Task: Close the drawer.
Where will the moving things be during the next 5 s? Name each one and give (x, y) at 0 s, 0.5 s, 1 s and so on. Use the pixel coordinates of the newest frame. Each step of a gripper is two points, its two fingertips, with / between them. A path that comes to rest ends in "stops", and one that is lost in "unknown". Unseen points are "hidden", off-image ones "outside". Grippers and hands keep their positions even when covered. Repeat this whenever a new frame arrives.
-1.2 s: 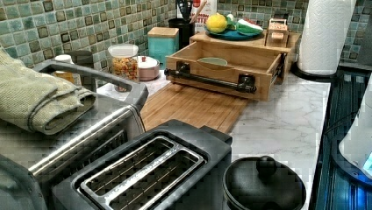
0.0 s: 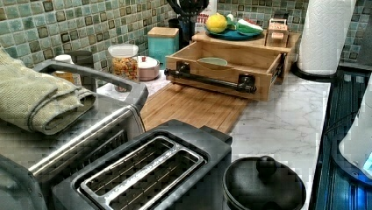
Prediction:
wooden drawer with black handle: (224, 69) (224, 69) (224, 69) (224, 69) (224, 69) (224, 69) (226, 67) (229, 64) (234, 59) (236, 56) (239, 53)
black robot gripper: (184, 43)/(188, 42) (174, 53)/(177, 52) (170, 67)/(173, 66) (176, 87)/(180, 86) (185, 97)/(190, 96) (196, 104)/(201, 103) (203, 99)/(207, 98) (208, 91)/(212, 90) (216, 82)/(220, 81) (220, 77)/(224, 76) (225, 72)/(228, 72)

